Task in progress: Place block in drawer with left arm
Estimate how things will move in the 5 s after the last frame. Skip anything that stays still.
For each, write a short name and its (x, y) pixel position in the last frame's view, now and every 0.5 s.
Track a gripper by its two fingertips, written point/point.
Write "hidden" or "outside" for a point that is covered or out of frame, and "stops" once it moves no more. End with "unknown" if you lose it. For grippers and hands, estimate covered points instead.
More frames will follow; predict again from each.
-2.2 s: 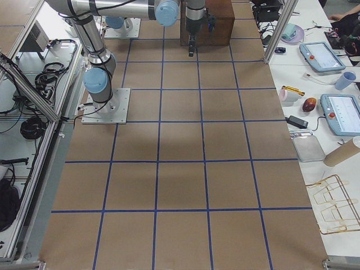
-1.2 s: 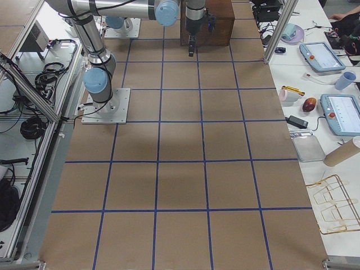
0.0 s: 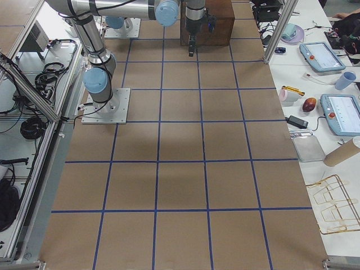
robot's left gripper: outside outside outside outside outside outside outside outside (191, 0)/(192, 2) (192, 5)/(193, 6) (192, 8)/(193, 8)

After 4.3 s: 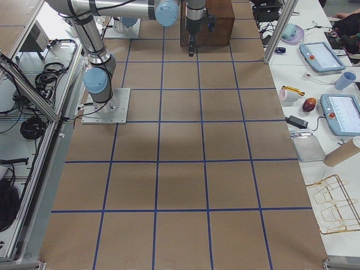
robot's left gripper: (191, 3)/(193, 4) (192, 7)/(193, 7) (192, 9)/(193, 9) (192, 11)/(193, 11) (192, 11)/(193, 11) (192, 10)/(193, 10) (192, 9)/(193, 10) (190, 7)/(191, 8) stops

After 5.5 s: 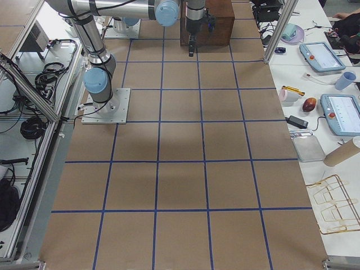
robot's left gripper: (189, 4)/(190, 6) (188, 3)/(189, 5) (188, 2)/(189, 5) (188, 1)/(189, 4) (188, 1)/(189, 3) outside outside outside outside outside/(188, 3) (188, 2)/(188, 6)

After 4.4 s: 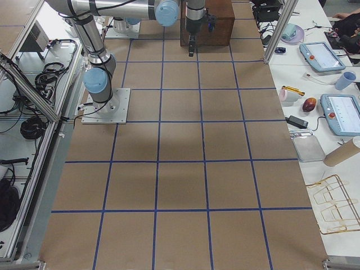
robot's left gripper: outside/(189, 2) (188, 2)/(188, 5) (188, 3)/(188, 7) (188, 4)/(188, 8) (187, 5)/(187, 8) (187, 4)/(187, 7) outside outside outside outside outside

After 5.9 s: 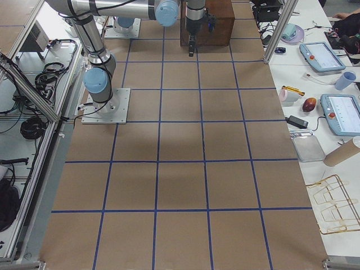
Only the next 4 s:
robot's left gripper: (191, 2)/(192, 5) (191, 6)/(192, 8) (191, 7)/(192, 10) (191, 3)/(192, 7) outside/(192, 2) outside outside outside outside

